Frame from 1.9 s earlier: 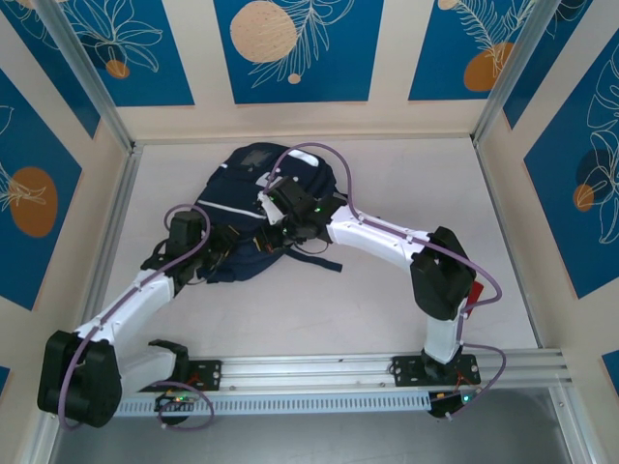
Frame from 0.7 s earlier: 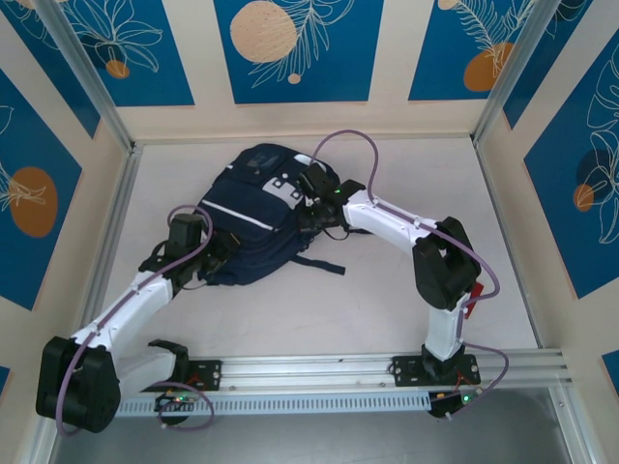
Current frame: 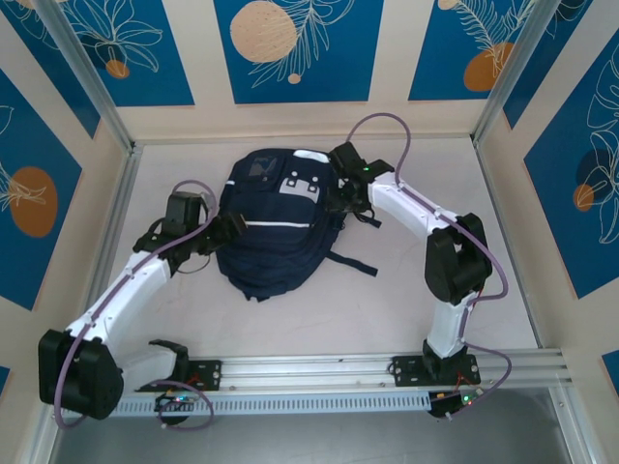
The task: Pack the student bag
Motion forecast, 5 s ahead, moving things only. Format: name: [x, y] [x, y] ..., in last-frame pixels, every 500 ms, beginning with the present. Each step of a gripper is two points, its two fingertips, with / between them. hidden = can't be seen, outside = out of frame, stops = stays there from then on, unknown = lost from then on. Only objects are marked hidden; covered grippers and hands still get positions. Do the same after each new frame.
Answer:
navy blue backpack: [279, 221] [279, 221] [279, 221] [279, 221] [279, 221] [280, 220] [288, 218] stops
left gripper: [244, 223]/[232, 239] [268, 205]/[259, 212] [279, 199]/[271, 207] [278, 200]/[269, 207] [278, 199]/[267, 208] [277, 198]/[263, 209] [304, 197]/[293, 204] [317, 197]/[307, 202] [315, 192]/[306, 198] [314, 196]/[305, 204] [321, 234]/[310, 241]
right gripper: [329, 202]/[338, 211] [311, 210]/[324, 215] [297, 213]/[314, 218] [291, 216]/[309, 221] [297, 233]/[310, 236] [305, 241]/[314, 243] [319, 232]/[329, 238] [326, 230]/[337, 235] [327, 228]/[339, 234] [333, 224]/[347, 232] [354, 211]/[377, 232]

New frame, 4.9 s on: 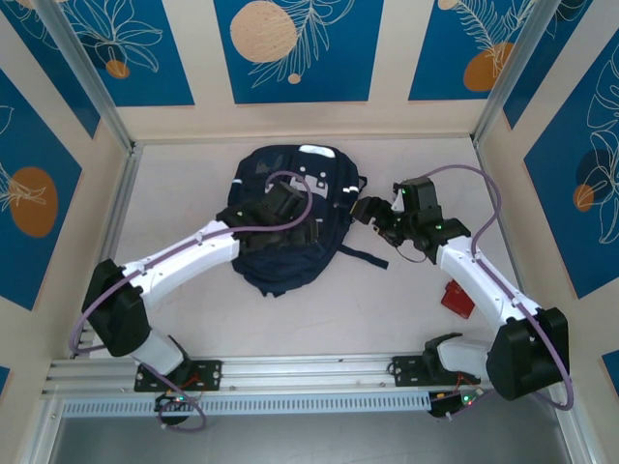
navy blue backpack: [291, 217] [291, 217] [291, 217] [291, 217] [290, 218] [291, 218] [292, 218] [294, 218] [301, 219] [308, 221] [308, 221]
left gripper: [317, 230]/[309, 238] [336, 252]/[318, 254] [330, 255]/[315, 254] [323, 256]/[312, 254] [317, 256]/[308, 254] [309, 256]/[302, 253] [296, 257]/[290, 253] [283, 257]/[278, 253] [303, 252]/[297, 251] [322, 247]/[316, 249] [322, 249]/[316, 252]
right gripper: [352, 210]/[374, 229] [361, 215]/[388, 242] [365, 215]/[390, 243] [354, 216]/[370, 240] [343, 217]/[350, 236] [334, 218]/[335, 233] [335, 217]/[338, 229] [336, 216]/[340, 225] [340, 217]/[347, 231] [344, 219]/[355, 237] [344, 227]/[353, 240]

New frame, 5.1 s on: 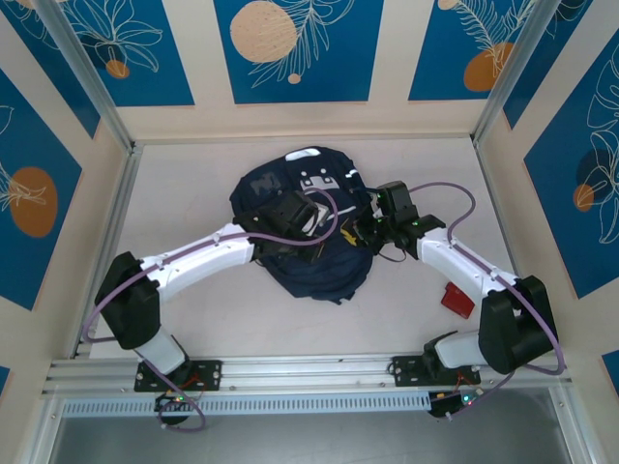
navy blue backpack: [308, 221] [309, 219] [311, 217] [314, 214] [316, 210] [316, 210] [322, 213] [327, 217] [324, 213] [320, 210] [315, 209]
left gripper: [321, 250]/[315, 252] [283, 254]/[280, 252] [279, 244]/[275, 245] [277, 236]/[272, 239] [274, 230]/[270, 233] [273, 227]/[269, 231] [289, 237]/[285, 241] [305, 246]/[301, 251] [295, 238]/[291, 243] [285, 229]/[281, 234] [275, 221]/[269, 227]
right gripper: [343, 229]/[352, 241] [344, 227]/[352, 239] [344, 226]/[352, 237] [345, 223]/[353, 235] [349, 221]/[357, 233] [348, 215]/[369, 238] [344, 225]/[359, 242] [339, 235]/[348, 246] [329, 229]/[341, 242] [328, 227]/[343, 242] [369, 239]/[384, 259]

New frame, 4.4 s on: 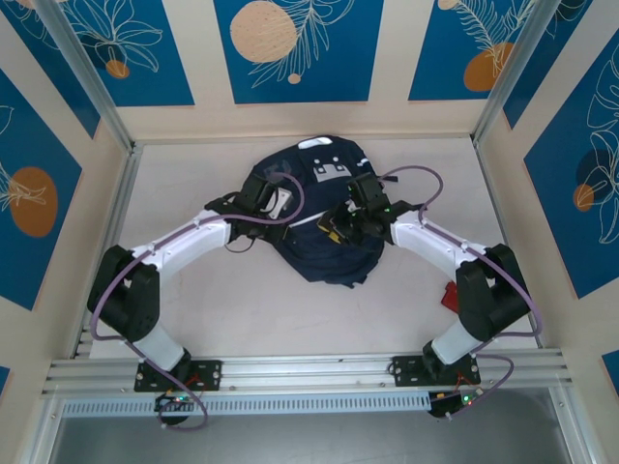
navy blue backpack: [321, 210] [316, 209] [311, 209] stops
red wallet: [462, 299] [462, 298] [462, 298] [461, 298] [427, 273] [411, 267] [394, 262] [380, 256] [382, 248] [383, 239] [384, 232]
left gripper: [287, 231]/[283, 236] [277, 223]/[272, 228] [267, 214]/[260, 220] [256, 206]/[249, 213] [257, 207]/[250, 213] [261, 207]/[253, 213] [265, 208]/[257, 213] [271, 210]/[263, 214] [287, 219]/[278, 219] [303, 228]/[292, 225] [316, 233]/[304, 228]
right gripper: [320, 224]/[335, 239] [360, 237]/[376, 256] [401, 249]/[417, 273] [441, 262]/[458, 290] [410, 244]/[431, 276] [401, 248]/[419, 274] [392, 253]/[407, 272] [386, 255]/[398, 268] [388, 247]/[399, 258] [391, 238]/[400, 248] [393, 232]/[401, 241]

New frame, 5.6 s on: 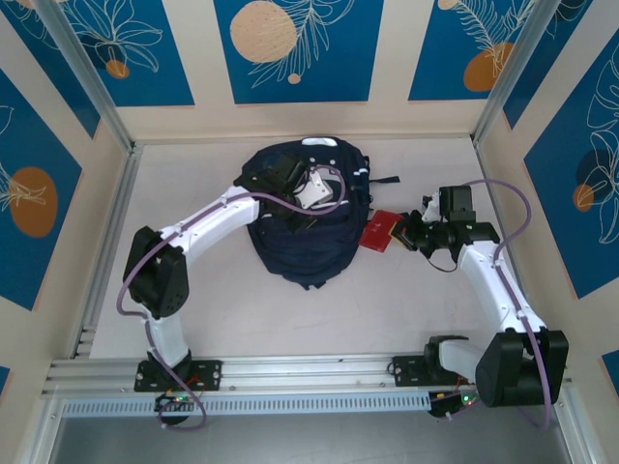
navy blue backpack: [307, 209] [312, 214] [318, 218] [318, 217] [317, 215] stops
red wallet: [381, 231] [358, 224] [335, 217] hidden hidden hidden hidden hidden hidden hidden hidden
left gripper: [313, 223]/[303, 224] [318, 212]/[309, 214] [323, 200]/[316, 204] [315, 205]/[307, 210] [307, 210]/[298, 215] [277, 231]/[268, 235] [280, 247]/[270, 249] [283, 246]/[271, 232] [284, 245]/[276, 245] [284, 246]/[279, 252] [291, 256]/[288, 262]
right gripper: [392, 231]/[399, 240] [370, 223]/[377, 233] [348, 215]/[355, 226] [352, 218]/[366, 237] [355, 222]/[377, 248] [343, 209]/[371, 237] [303, 209]/[334, 230] [307, 215]/[339, 235] [311, 227]/[341, 245] [311, 237]/[337, 252] [307, 241]/[327, 253]

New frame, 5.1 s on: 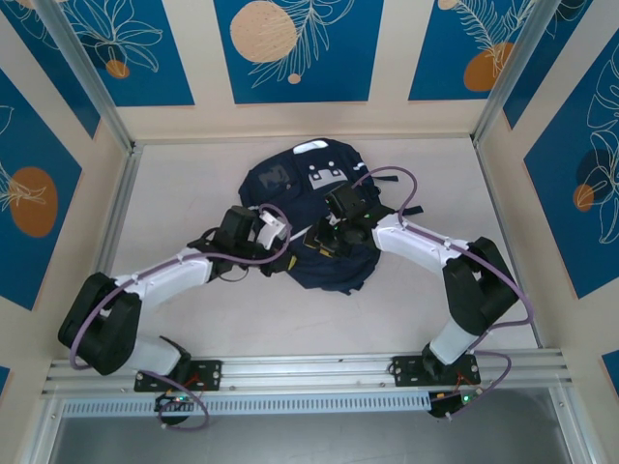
left gripper: [294, 259]/[290, 266] [291, 260]/[283, 261] [294, 256]/[284, 257] [288, 253]/[284, 259] [287, 258]/[285, 264] [296, 266]/[292, 272] [304, 268]/[297, 272] [295, 256]/[284, 258] [280, 241]/[270, 248] stops
right gripper: [307, 242]/[325, 253] [307, 242]/[325, 253] [307, 242]/[325, 253] [307, 242]/[324, 253] [309, 243]/[323, 253] [310, 245]/[323, 254] [316, 241]/[333, 253] [314, 250]/[333, 262] [301, 274]/[314, 276] [308, 275]/[318, 275] [318, 272]/[327, 273]

